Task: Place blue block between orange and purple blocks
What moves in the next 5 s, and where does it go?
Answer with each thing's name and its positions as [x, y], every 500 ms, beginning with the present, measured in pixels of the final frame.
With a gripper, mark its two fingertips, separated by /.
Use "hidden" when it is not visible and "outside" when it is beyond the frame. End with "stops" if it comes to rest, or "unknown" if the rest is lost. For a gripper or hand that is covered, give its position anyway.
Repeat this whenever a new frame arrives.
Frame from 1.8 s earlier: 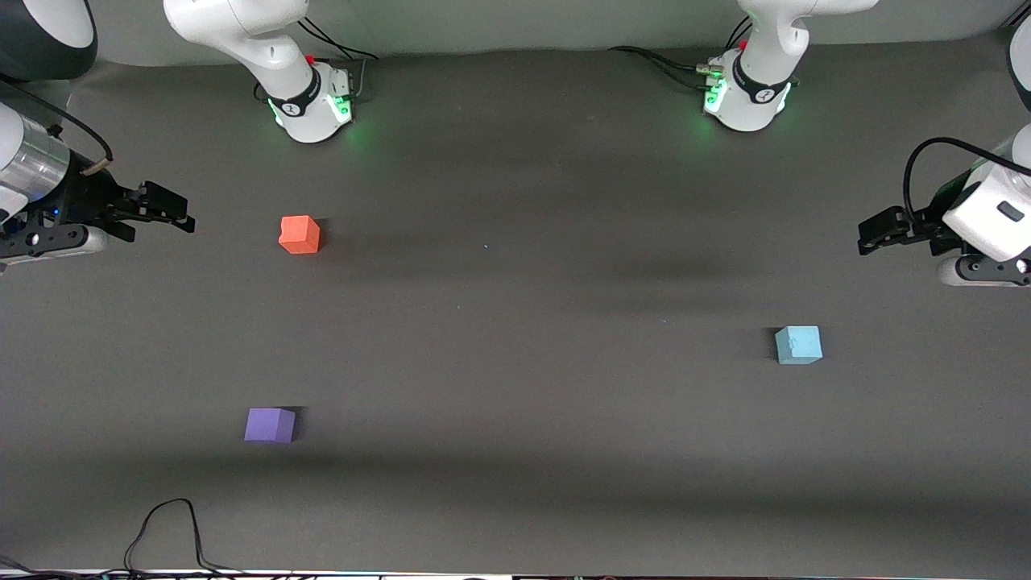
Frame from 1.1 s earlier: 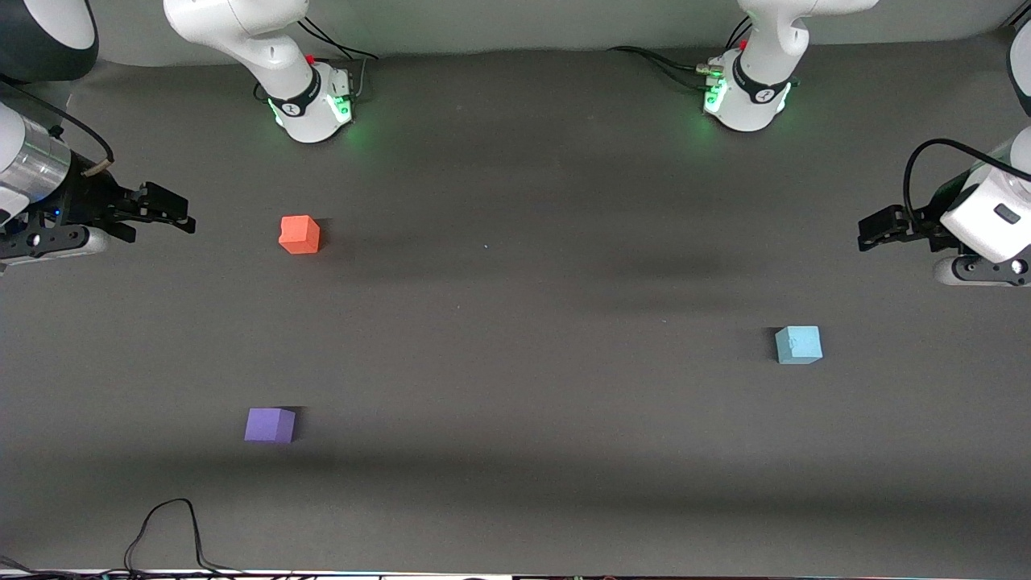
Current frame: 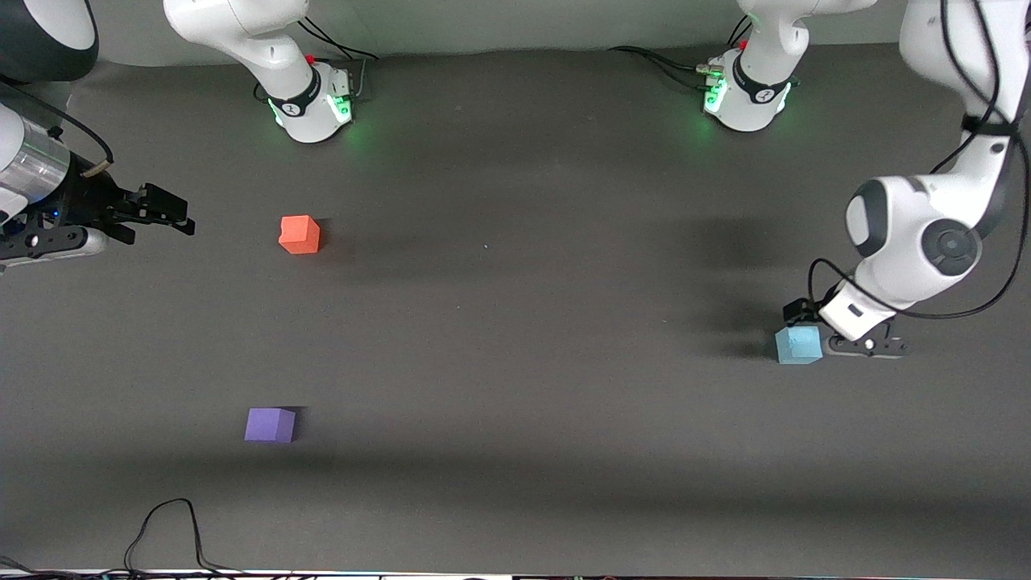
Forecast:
light blue block: [799, 345] [800, 344] [810, 338] [820, 332] hidden hidden [507, 287] stops
robot's left gripper: [791, 323]/[838, 326] [774, 345]/[818, 348] [782, 348]/[808, 350] [808, 336]/[837, 337] [739, 325]/[770, 321] [549, 303]/[577, 297] [488, 287]/[511, 285] [486, 296]/[514, 293] [477, 300]/[519, 294] [582, 352]/[630, 341] [758, 338]/[810, 333]
robot's right gripper: [135, 238]/[190, 230] [129, 236]/[185, 228] [135, 229]/[191, 220] [188, 255]/[241, 244] [197, 259]/[249, 249] [190, 259]/[241, 249] [181, 259]/[233, 249] [184, 259]/[235, 248] [206, 254]/[256, 240] [305, 251]/[356, 240] [458, 231]/[508, 226]

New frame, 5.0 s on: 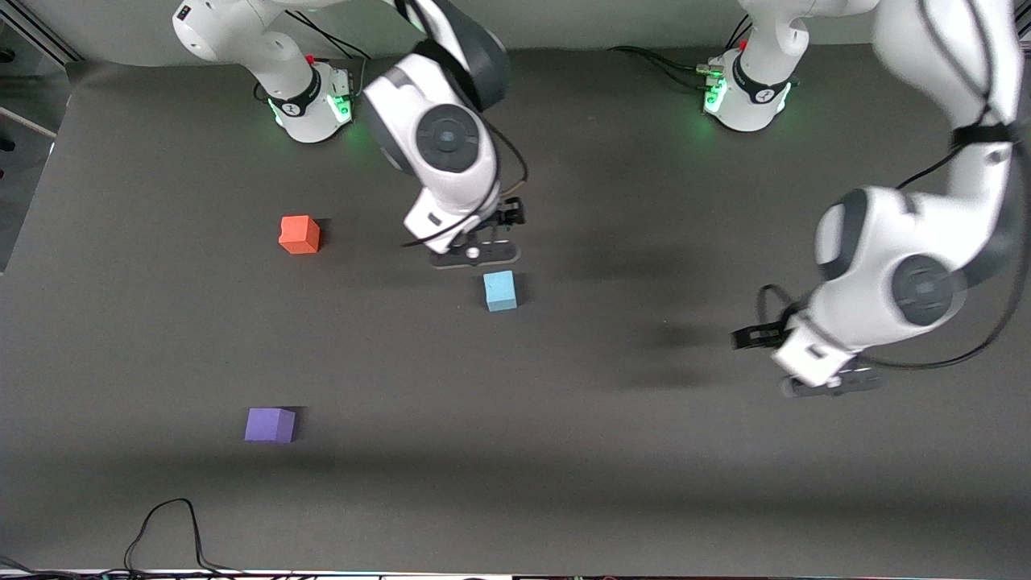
light blue block: [501, 290] [501, 290] [501, 290] [501, 290] [501, 290] [501, 291] [500, 292] [499, 293] [419, 276] [339, 259] [203, 265]
robot's left gripper: [743, 343]/[795, 337] [854, 281]/[914, 280] [865, 253]/[930, 255] [873, 242]/[941, 245] stops
robot's right gripper: [452, 230]/[503, 226] [454, 251]/[502, 240] [468, 262]/[508, 243] [476, 276]/[515, 256] [455, 301]/[496, 290] [473, 286]/[514, 281] [477, 291]/[516, 289] [485, 293]/[509, 292] [458, 283]/[486, 281] [339, 249]/[373, 244] [188, 267]/[223, 260]

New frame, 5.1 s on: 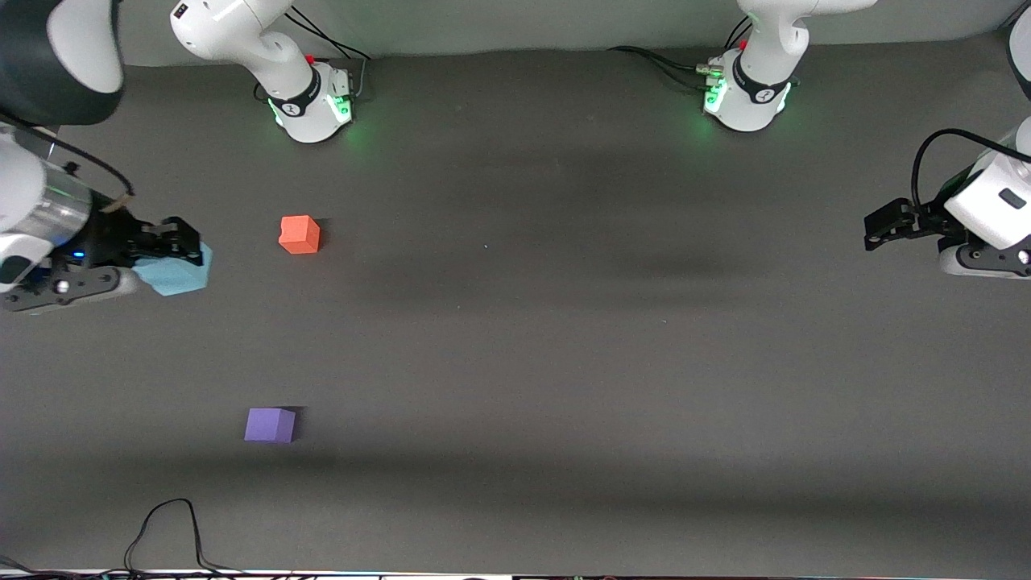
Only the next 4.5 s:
light blue block: [174, 267] [146, 272] [170, 279] [228, 309] [263, 320] [282, 328] stops
robot's right gripper: [166, 267]/[201, 259] [139, 275]/[170, 267] [165, 280]/[195, 272] [223, 310]/[248, 305] [264, 323]/[285, 321] [275, 328]/[295, 328] [265, 331]/[301, 331] [181, 275]/[230, 268] [177, 233]/[232, 218] [164, 235]/[218, 220]

